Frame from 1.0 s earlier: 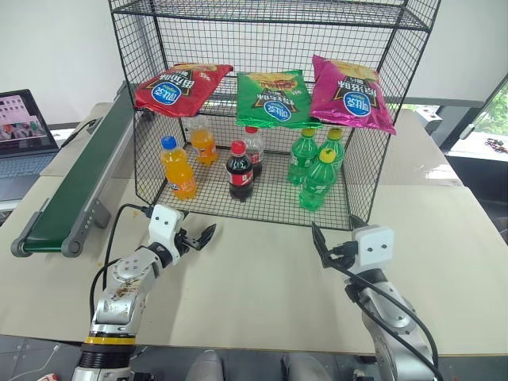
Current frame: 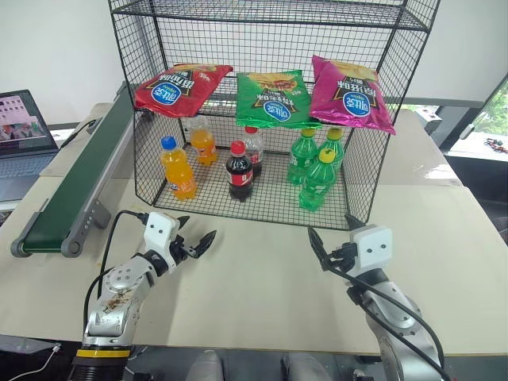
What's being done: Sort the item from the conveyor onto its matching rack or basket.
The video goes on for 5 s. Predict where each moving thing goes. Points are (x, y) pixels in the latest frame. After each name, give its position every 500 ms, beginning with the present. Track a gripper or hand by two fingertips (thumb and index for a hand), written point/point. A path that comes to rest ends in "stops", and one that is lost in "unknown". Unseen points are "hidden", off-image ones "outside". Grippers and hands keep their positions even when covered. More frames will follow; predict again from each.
green chip bag: (275, 99) (269, 93) (64, 67) (98, 80) (117, 101) (106, 123) (94, 144) (79, 169) (57, 201) (42, 229) (43, 244)
left gripper: (190, 216)/(216, 230) (191, 213)/(218, 227) (191, 211)/(218, 226) (191, 211)/(218, 225) (177, 218)/(205, 230) (117, 243)/(137, 239) outside outside outside (5, 262)/(12, 271) (6, 262)/(12, 273)
right gripper: (308, 226)/(345, 214) (309, 229)/(345, 219) (307, 227)/(343, 217) (305, 226)/(342, 215) (288, 214)/(322, 197) (251, 227)/(269, 192) (227, 235)/(234, 188) (222, 237)/(226, 185) stops
human hand: outside (258, 83)/(272, 106) outside (103, 81)/(116, 92) (103, 99)/(113, 118) outside outside outside outside outside outside

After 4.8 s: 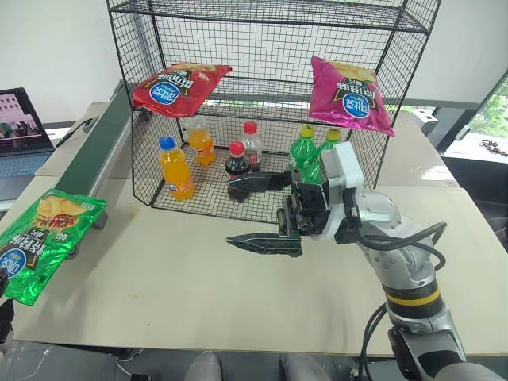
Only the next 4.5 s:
green chip bag: (40, 242) (47, 246) (109, 175) (171, 103) (229, 63) (262, 88) (262, 92) (263, 95) (268, 97) (264, 98)
left gripper: (6, 268)/(12, 278) (6, 252)/(11, 266) (70, 155)/(76, 167) (133, 59)/(141, 69) (198, 12)/(205, 20) (240, 60)/(245, 67) (241, 70)/(244, 77) (244, 77)/(245, 86) (264, 65)/(259, 107) (195, 179)/(216, 175)
right gripper: (226, 239)/(227, 183) (224, 236)/(227, 179) (249, 200)/(268, 152) (274, 164)/(309, 125) (294, 145)/(340, 114) (303, 149)/(352, 123) (301, 147)/(349, 122) (299, 144)/(347, 121) (299, 144)/(346, 121) (296, 194)/(333, 171)

